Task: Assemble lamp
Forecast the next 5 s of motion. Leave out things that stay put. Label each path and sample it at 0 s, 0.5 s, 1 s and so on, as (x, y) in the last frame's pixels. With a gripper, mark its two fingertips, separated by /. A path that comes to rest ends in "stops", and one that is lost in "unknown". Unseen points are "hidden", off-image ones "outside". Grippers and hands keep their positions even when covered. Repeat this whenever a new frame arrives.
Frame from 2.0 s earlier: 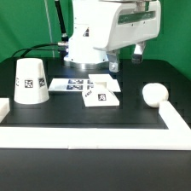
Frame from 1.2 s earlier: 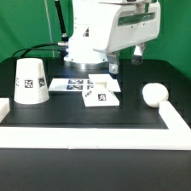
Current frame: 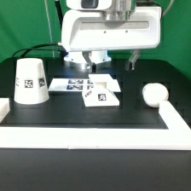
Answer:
white lamp base: (101, 92) (101, 92) (101, 92) (101, 92) (101, 92) (100, 92) (100, 93) (102, 95) (107, 100) (119, 109) (133, 115)
gripper: (95, 72)/(126, 70) (90, 72)/(119, 70) (86, 72)/(115, 70) (86, 74)/(114, 73) (86, 78)/(114, 76) (86, 81)/(113, 80) (89, 81)/(110, 80) (89, 81)/(110, 80) (94, 87)/(117, 86) (105, 95)/(129, 93) (121, 102)/(146, 100)

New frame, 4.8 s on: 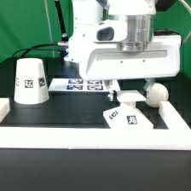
white lamp base: (128, 113) (139, 118) (145, 120) (151, 122) stops
gripper: (115, 99)/(140, 98) (127, 105)/(153, 103) (136, 109)/(163, 108) (139, 109)/(167, 108) (136, 102)/(170, 100) (133, 86)/(164, 84) (145, 81)/(174, 78) (145, 81)/(174, 78) (146, 82)/(174, 79) (144, 83)/(172, 81) (142, 83)/(169, 81)

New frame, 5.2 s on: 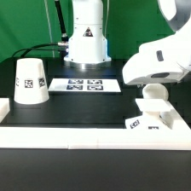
white light bulb: (155, 95) (155, 95) (155, 95) (154, 95) (153, 95) (149, 83) (145, 59) (143, 60) (140, 60) (137, 61) (135, 62)
gripper: (144, 85)/(171, 83) (142, 90)/(169, 87) (138, 94)/(165, 92) (135, 98)/(162, 97) (137, 99)/(158, 98) (136, 90)/(157, 86) (131, 67)/(154, 63) (130, 65)/(154, 61) (128, 66)/(152, 62) (123, 63)/(148, 60) (122, 63)/(146, 62)

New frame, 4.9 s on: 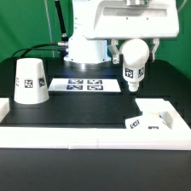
white light bulb: (135, 62) (138, 60) (144, 57) (152, 58) (154, 62) (155, 65) (156, 70) (157, 73) (155, 78) stops
gripper: (121, 63)/(146, 62) (126, 60)/(150, 59) (134, 54)/(158, 54) (139, 58)/(162, 59) (143, 59)/(165, 60) (144, 62)/(166, 63) (146, 68)/(167, 69) (148, 69)/(169, 70) (146, 76)/(167, 76) (145, 75)/(166, 76) (143, 74)/(168, 75)

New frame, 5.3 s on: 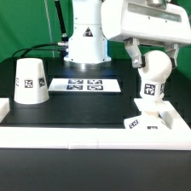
gripper: (142, 67)/(168, 69) (142, 62)/(168, 64) (145, 67)/(171, 66) (149, 70)/(174, 64) (146, 72)/(171, 66) (148, 72)/(169, 67) (147, 70)/(175, 68) (145, 68)/(177, 70) (144, 68)/(175, 73) (145, 68)/(174, 74) (140, 70)/(179, 73)

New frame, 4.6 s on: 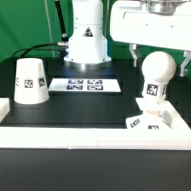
gripper: (143, 68)/(176, 74) (140, 70)/(180, 73) (141, 72)/(178, 71) (145, 76)/(173, 71) (151, 78)/(167, 70) (156, 79)/(160, 70) (155, 78)/(160, 71) (146, 78)/(161, 72) (142, 76)/(168, 74) (139, 74)/(171, 75) (141, 72)/(172, 77)

